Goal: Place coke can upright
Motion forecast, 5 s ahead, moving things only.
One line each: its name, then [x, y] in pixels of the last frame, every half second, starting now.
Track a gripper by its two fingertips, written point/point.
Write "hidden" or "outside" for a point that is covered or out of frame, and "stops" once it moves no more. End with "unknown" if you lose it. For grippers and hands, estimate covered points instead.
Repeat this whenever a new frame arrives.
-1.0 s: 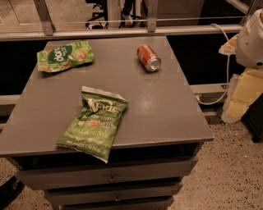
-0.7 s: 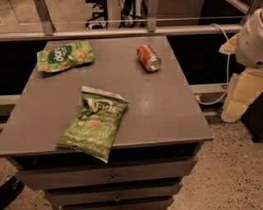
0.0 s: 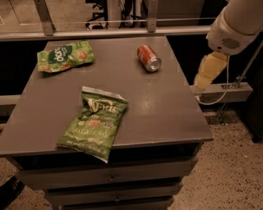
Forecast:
red coke can: [149, 58] [149, 58] [149, 58] [149, 58] [149, 58] [149, 58] [149, 58] [149, 58] [149, 57] [150, 50] [151, 43]
robot gripper: [196, 91]/[208, 37] [174, 74]/[191, 32] [155, 58]/[175, 25] [142, 54]/[164, 26] [129, 56]/[152, 32] [130, 58]/[155, 38] [131, 59]/[158, 43] [133, 60]/[158, 47] [136, 57]/[153, 49] [137, 48]/[150, 41] [136, 38]/[146, 32]

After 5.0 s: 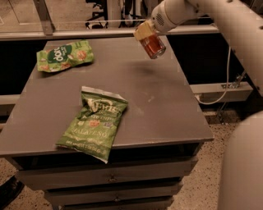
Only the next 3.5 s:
red coke can: [151, 43] [157, 47] [164, 51] [167, 55] [163, 58] [160, 61] stops
robot gripper: [136, 38]/[146, 32] [145, 42]/[154, 33] [155, 46]/[162, 34] [160, 51]/[166, 36] [156, 57]/[162, 40] [154, 64]/[160, 42] [156, 70]/[164, 39] [158, 77]/[168, 37]

